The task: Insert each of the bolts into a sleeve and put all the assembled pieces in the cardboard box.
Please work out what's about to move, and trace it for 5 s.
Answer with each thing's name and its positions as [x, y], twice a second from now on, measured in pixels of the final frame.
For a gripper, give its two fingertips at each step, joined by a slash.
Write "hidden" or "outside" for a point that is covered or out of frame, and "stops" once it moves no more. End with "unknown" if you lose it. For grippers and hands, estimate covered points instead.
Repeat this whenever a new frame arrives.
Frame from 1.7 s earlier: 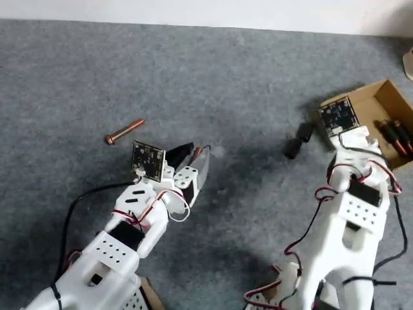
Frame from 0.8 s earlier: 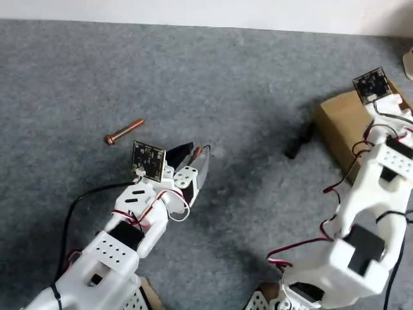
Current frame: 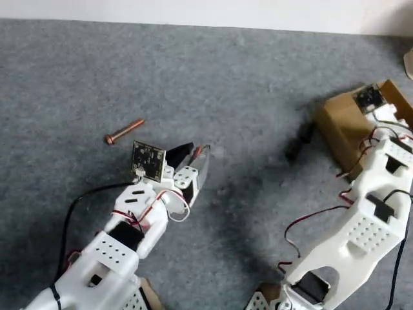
left gripper: [192, 145]/[208, 147] [192, 145]/[208, 147] [192, 145]/[208, 147] [192, 147]/[208, 149] [192, 148]/[208, 150] [192, 148]/[208, 150] [192, 148]/[208, 150] [192, 148]/[208, 150] [194, 149]/[210, 153] [201, 158]/[216, 162] [201, 170]/[216, 175]
right gripper: [377, 151]/[387, 146] [376, 149]/[391, 145] [380, 120]/[396, 121] [360, 101]/[377, 106] [332, 112]/[350, 118] [303, 129]/[322, 137] [287, 139]/[306, 149] [282, 141]/[300, 152] [282, 142]/[298, 152] [282, 142]/[296, 151] [282, 139]/[295, 149]

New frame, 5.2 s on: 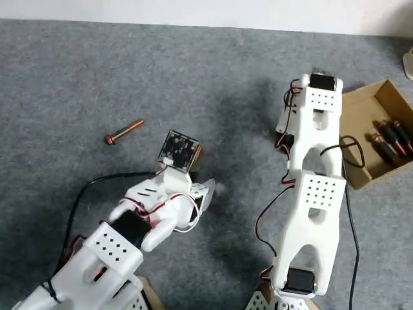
black sleeve: [287, 143] [287, 143] [287, 143] [287, 143] [287, 143] [287, 141] [284, 115] [284, 107] hidden [273, 126] [275, 142]
left gripper: [199, 174]/[214, 180] [193, 171]/[208, 176] [187, 168]/[203, 173] [184, 164]/[199, 169] [183, 163]/[199, 167] [187, 163]/[196, 166] [186, 163]/[197, 166] [185, 163]/[199, 167] [185, 163]/[199, 167] [185, 162]/[198, 166] [186, 159]/[197, 161]
right gripper: [282, 138]/[295, 147] [282, 138]/[295, 147] [282, 138]/[295, 147] [282, 138]/[295, 147] [282, 138]/[295, 147] [283, 137]/[294, 147] [285, 110]/[290, 121] [286, 92]/[291, 103] [281, 93]/[287, 104] [275, 122]/[280, 132] [274, 141]/[282, 147]

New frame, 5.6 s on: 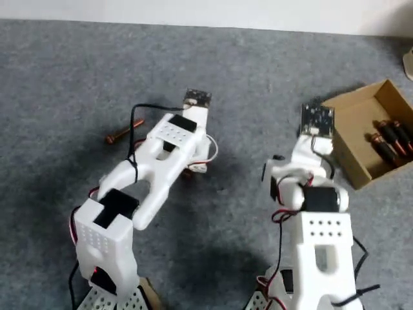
copper bolt: [191, 160] [179, 156] [161, 143] [162, 143] [162, 143] [162, 143] hidden [162, 143] stops
black sleeve: [278, 161] [276, 167] [276, 166] [276, 166] [274, 170] [273, 170] [273, 170] [271, 170] [262, 172] stops
left gripper: [186, 154]/[195, 156] [174, 154]/[182, 149] [156, 145]/[162, 138] [156, 145]/[163, 138] [155, 142]/[195, 135] [155, 139]/[216, 157] [152, 136]/[179, 198] [141, 135]/[141, 205] [147, 134]/[147, 179] [159, 137]/[158, 177] [163, 139]/[161, 166]
right gripper: [274, 163]/[285, 166] [270, 169]/[282, 170] [270, 168]/[282, 170] [270, 168]/[282, 170] [268, 172]/[280, 174] [268, 172]/[279, 174] [268, 172]/[279, 173] [265, 172]/[277, 173] [256, 174]/[268, 174] stops

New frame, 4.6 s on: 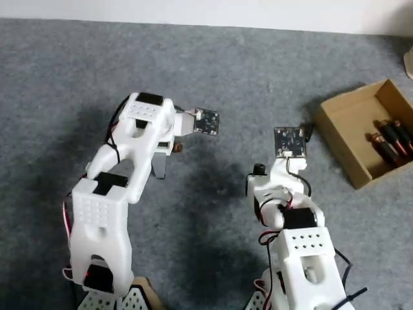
copper bolt: [162, 143] [162, 143] [162, 143] hidden hidden hidden hidden hidden [157, 162] hidden hidden
black sleeve: [259, 172] [259, 172] [259, 172] [259, 172] [259, 172] [259, 172] [259, 172] [259, 172] [254, 175] [243, 179] [233, 172]
left gripper: [162, 138]/[160, 178] [164, 139]/[162, 160] [165, 139]/[163, 148] [166, 139]/[165, 148] [166, 134]/[168, 142] [167, 141]/[169, 149] [167, 151]/[169, 159] [164, 154]/[168, 160] [157, 150]/[164, 155] [151, 153]/[159, 156] [152, 150]/[161, 152]
right gripper: [253, 174]/[265, 174] [253, 174]/[265, 174] [253, 174]/[265, 174] [253, 174]/[265, 174] [253, 174]/[265, 174] [253, 174]/[265, 174] [253, 174]/[265, 174] [253, 174]/[265, 174] [248, 177]/[260, 176] [237, 182]/[249, 179] [228, 176]/[239, 172]

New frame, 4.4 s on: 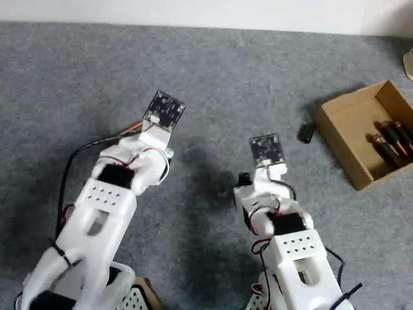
copper bolt: hidden hidden hidden [158, 148] [176, 140] [187, 136] [197, 137] [203, 138] stops
black sleeve: [245, 180] [235, 173] [225, 166] [216, 160] [216, 160] [216, 160] hidden hidden hidden [213, 161] [213, 161]
left gripper: [150, 153]/[159, 156] [152, 150]/[161, 153] [153, 148]/[163, 149] [154, 145]/[165, 145] [172, 137]/[185, 137] [183, 132]/[197, 132] [192, 134]/[208, 133] [199, 135]/[215, 134] stops
right gripper: [239, 183]/[251, 181] [230, 177]/[241, 173] [220, 171]/[231, 166] [210, 164]/[221, 158] [210, 164]/[221, 159] [210, 165]/[221, 159] [209, 165]/[220, 160] [208, 166]/[219, 160] stops

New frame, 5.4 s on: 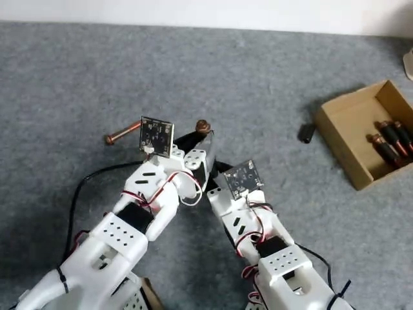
copper bolt: [203, 134] [201, 144] [203, 152] [208, 159] [219, 160] [234, 160] [254, 178] [272, 154] [279, 139] hidden hidden
black sleeve: hidden hidden hidden [210, 163] [219, 162] [235, 161] [254, 180] [273, 156] [280, 140] hidden hidden
left gripper: [199, 132]/[212, 132] [197, 143]/[210, 143] [196, 149]/[215, 150] [196, 152]/[226, 153] [184, 138]/[219, 138] [177, 147]/[211, 146] [176, 153]/[209, 152] [175, 152]/[208, 152] [174, 151]/[203, 151] [174, 150]/[195, 150] [174, 150]/[188, 150]
right gripper: [205, 169]/[216, 163] [204, 169]/[214, 164] [204, 169]/[215, 163] [206, 168]/[217, 162] [214, 165]/[225, 160] [229, 166]/[241, 161] [248, 183]/[260, 180] [267, 160]/[279, 158] [287, 140]/[300, 137] [323, 126]/[335, 124] [353, 119]/[365, 117]

